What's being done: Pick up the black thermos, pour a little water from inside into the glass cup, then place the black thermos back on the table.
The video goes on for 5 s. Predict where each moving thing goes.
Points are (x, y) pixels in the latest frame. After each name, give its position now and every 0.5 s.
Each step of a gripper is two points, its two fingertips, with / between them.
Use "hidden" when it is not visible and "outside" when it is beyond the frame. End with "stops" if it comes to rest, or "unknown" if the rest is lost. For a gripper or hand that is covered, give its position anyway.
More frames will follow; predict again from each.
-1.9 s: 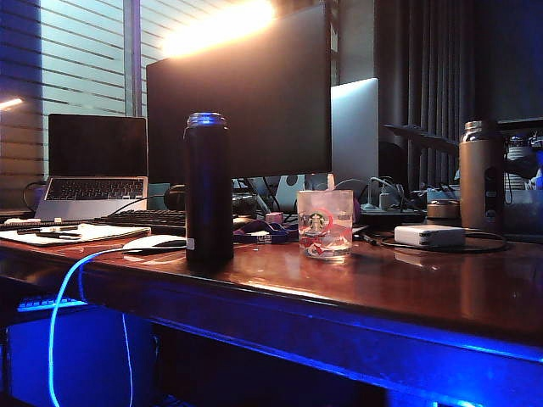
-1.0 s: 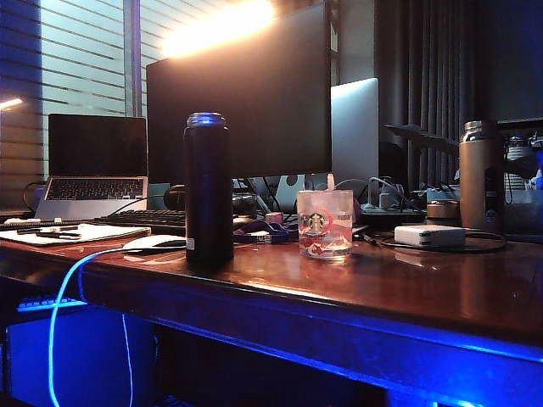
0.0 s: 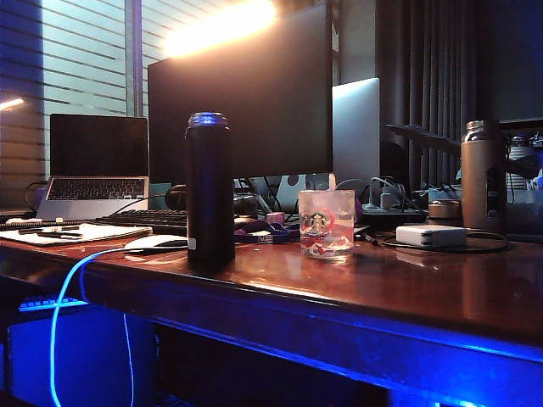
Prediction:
robot's right gripper: outside outside (269, 101)/(269, 102) (240, 155)/(266, 157) (221, 129)/(265, 135) (199, 161)/(249, 166) (167, 145)/(226, 146) (180, 169)/(239, 167) (165, 171)/(224, 169) (188, 180)/(246, 177) (182, 181)/(238, 177)

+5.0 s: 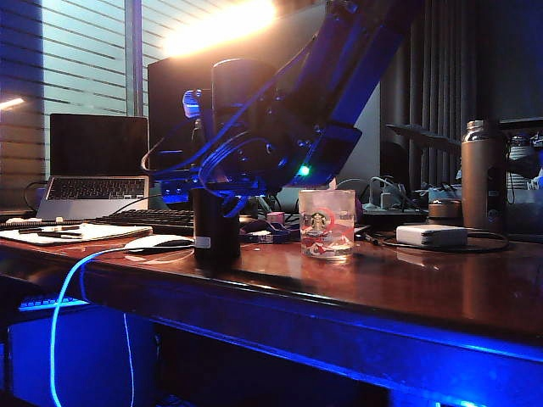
black thermos: (216, 187) (218, 187) (219, 187) (219, 187) (220, 187) (221, 187) (221, 187) (221, 187) (221, 186) (224, 153) (241, 107)
robot's right gripper: (182, 181)/(238, 177) (187, 171)/(242, 169) (184, 184)/(238, 181) (188, 184)/(242, 180) (188, 181)/(241, 178) (189, 170)/(240, 168) (193, 178)/(232, 175) (192, 178)/(231, 176) (192, 176)/(231, 175) (193, 146)/(233, 146) (213, 87)/(254, 88)

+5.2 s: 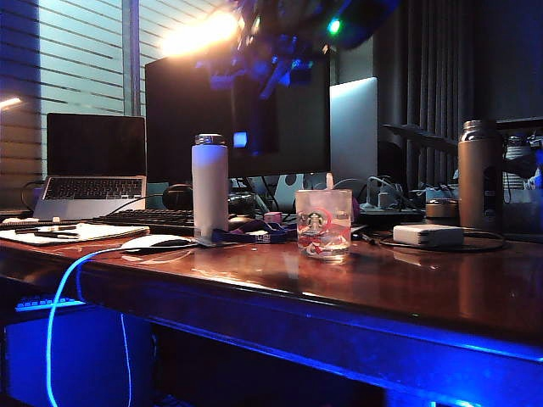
black thermos: (253, 86) (267, 90) (291, 90) (319, 77) (341, 54) (351, 44) (356, 62) (369, 100) (383, 139) (398, 159) (413, 170)
robot's right gripper: (227, 74)/(267, 74) (243, 78)/(283, 75) (269, 83)/(308, 78) (297, 81)/(335, 75) (317, 46)/(356, 39) (324, 25)/(365, 18) (327, 51)/(367, 42) (358, 69)/(401, 59) (358, 111)/(400, 104) (383, 151)/(425, 142) (378, 161)/(419, 149)

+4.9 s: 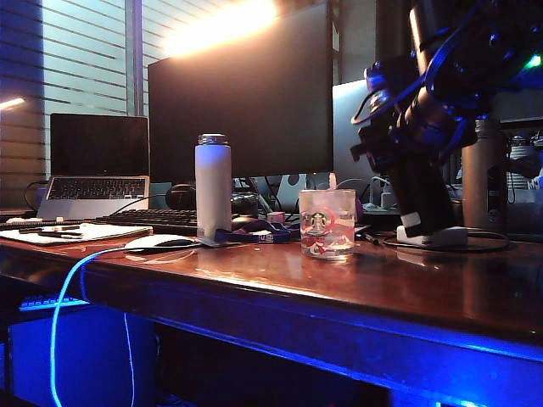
black thermos: (412, 169) (411, 176) (409, 176) (405, 177) (397, 181) (401, 183) (400, 172) (397, 182) (399, 182) (399, 178) (400, 176)
robot's right gripper: (379, 159)/(420, 148) (378, 169)/(417, 155) (375, 172)/(412, 156) (374, 177)/(408, 156) (365, 183)/(397, 160) (370, 192)/(397, 164) (370, 182)/(393, 151) (368, 198)/(387, 164) (371, 198)/(386, 163) (371, 195)/(384, 159) (372, 195)/(383, 158)

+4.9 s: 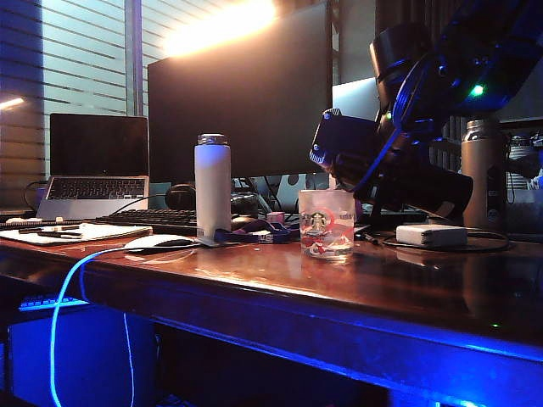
robot's right gripper: (372, 195)/(383, 158) (373, 195)/(382, 157) (375, 188)/(381, 150) (382, 195)/(386, 157) (383, 195)/(385, 157) (383, 194)/(384, 156) (380, 192)/(379, 153) (377, 190)/(376, 152) (378, 190)/(375, 152) (379, 190)/(377, 151) (381, 187)/(378, 148)

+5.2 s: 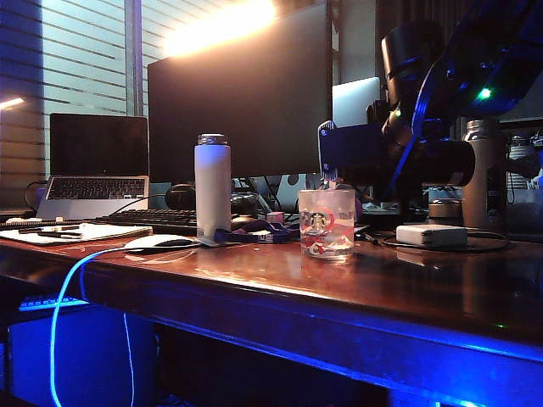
black thermos: (404, 170) (403, 169) (402, 166) (401, 158) (415, 152) (430, 158) (432, 173) (425, 180) (419, 180) stops
robot's right gripper: (381, 187)/(379, 148) (381, 187)/(380, 148) (377, 186)/(381, 148) (372, 173)/(385, 136) (377, 158)/(406, 129) (391, 154)/(432, 138) (376, 166)/(417, 158) (384, 169)/(426, 166) (374, 168)/(420, 165) (372, 147)/(428, 144) (376, 113)/(432, 112)

